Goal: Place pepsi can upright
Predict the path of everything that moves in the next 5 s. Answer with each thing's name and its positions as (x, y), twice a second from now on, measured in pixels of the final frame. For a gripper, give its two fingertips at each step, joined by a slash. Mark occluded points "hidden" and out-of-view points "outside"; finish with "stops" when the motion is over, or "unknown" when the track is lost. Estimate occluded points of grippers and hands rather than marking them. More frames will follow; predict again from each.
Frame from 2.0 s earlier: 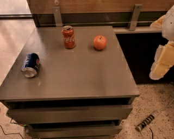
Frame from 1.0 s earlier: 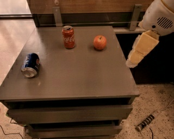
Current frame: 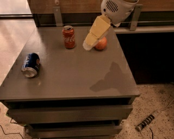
robot gripper: (85, 49)/(118, 26) (73, 47)/(112, 29) (71, 45)/(111, 29) (67, 43)/(108, 31) (56, 43)/(100, 35) (45, 42)/(92, 38) (38, 46)/(86, 44) (29, 49)/(78, 47) (21, 49)/(70, 47) (18, 49)/(67, 47) (10, 50)/(58, 47)

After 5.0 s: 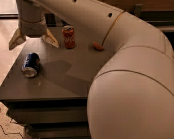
blue Pepsi can: (31, 65) (31, 65) (31, 65) (31, 65) (31, 65) (31, 65) (31, 65) (32, 64) (32, 64) (36, 60) (38, 54)
robot gripper: (10, 50)/(58, 47) (7, 53)/(54, 49) (9, 55)/(54, 51) (11, 57)/(55, 54) (10, 61)/(54, 57) (13, 66)/(50, 61) (21, 69)/(43, 66) (23, 69)/(42, 66) (24, 68)/(42, 66) (27, 64)/(45, 62) (29, 58)/(47, 55)

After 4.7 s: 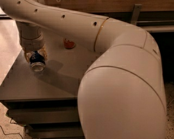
blue Pepsi can: (37, 59) (38, 52) (39, 44) (39, 39) (38, 37) (37, 37) (35, 39) (32, 42) (31, 45) (32, 48) (33, 50)
robot gripper: (28, 62)/(46, 60) (29, 55)/(47, 52) (30, 48)/(48, 44) (30, 43)/(45, 37) (29, 41)/(42, 33) (27, 41)/(39, 32) (26, 45)/(35, 34) (23, 48)/(32, 36) (23, 51)/(31, 38) (25, 54)/(32, 41) (26, 56)/(33, 43)

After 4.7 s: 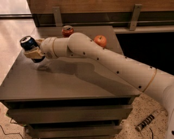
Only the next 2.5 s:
blue Pepsi can: (32, 49) (33, 51) (34, 53) (35, 54) stops
robot gripper: (25, 55)/(32, 42) (26, 57)/(33, 44) (27, 58)/(34, 46) (28, 59)/(34, 47) (27, 60)/(35, 47) (27, 61)/(35, 47)

